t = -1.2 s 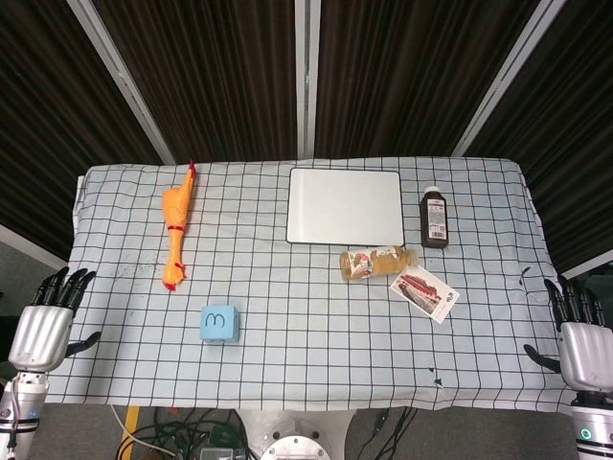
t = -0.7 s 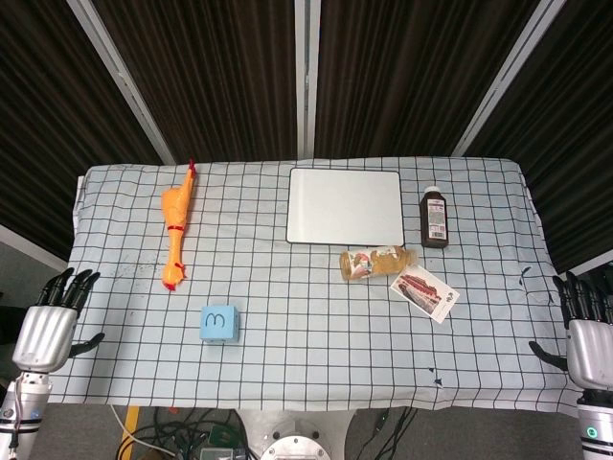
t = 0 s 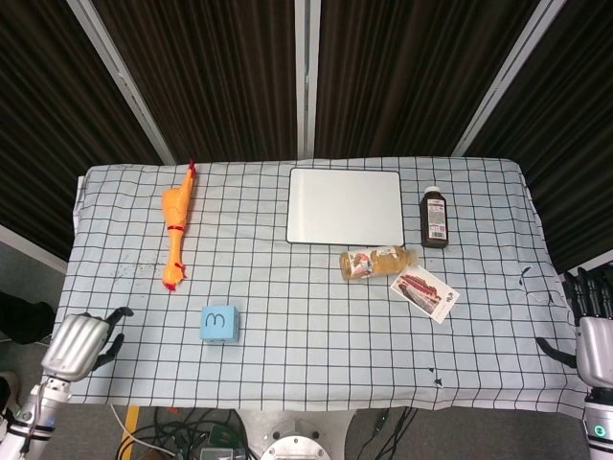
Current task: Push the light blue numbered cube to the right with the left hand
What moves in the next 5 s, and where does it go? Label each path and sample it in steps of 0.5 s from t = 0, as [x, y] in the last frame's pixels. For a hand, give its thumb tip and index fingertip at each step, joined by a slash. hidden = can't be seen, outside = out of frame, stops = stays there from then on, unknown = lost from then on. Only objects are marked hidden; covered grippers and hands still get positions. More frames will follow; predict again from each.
light blue numbered cube: [219, 325] [219, 325] [219, 325] [218, 321] [212, 314] [218, 305] [220, 302] [221, 299] [231, 298] [239, 297] [233, 296]
left robot hand: [123, 335]/[131, 313] [151, 356]/[164, 339] [176, 363]/[190, 347] [187, 356]/[200, 339] [177, 337]/[190, 320] [183, 320]/[198, 304] [187, 310]/[202, 294] [192, 301]/[208, 285] [208, 294]/[224, 280] [218, 284]/[233, 276] [215, 283]/[230, 271]

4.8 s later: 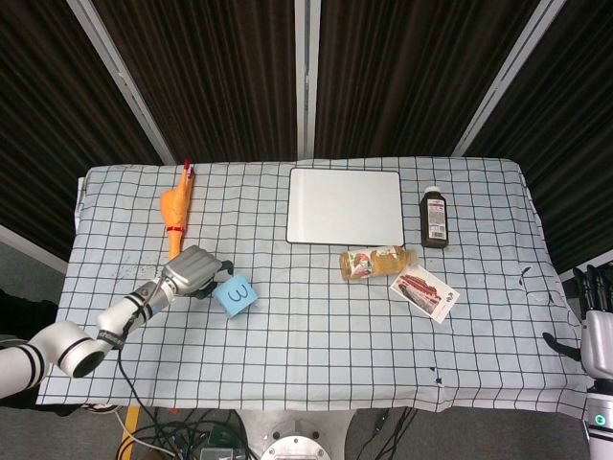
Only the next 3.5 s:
left robot hand: [216, 284]/[231, 272] [214, 281]/[229, 269] [206, 275]/[220, 264] [208, 284]/[221, 274] [216, 285]/[229, 274] [226, 283]/[238, 274] [231, 283]/[243, 274] [234, 280]/[249, 271]

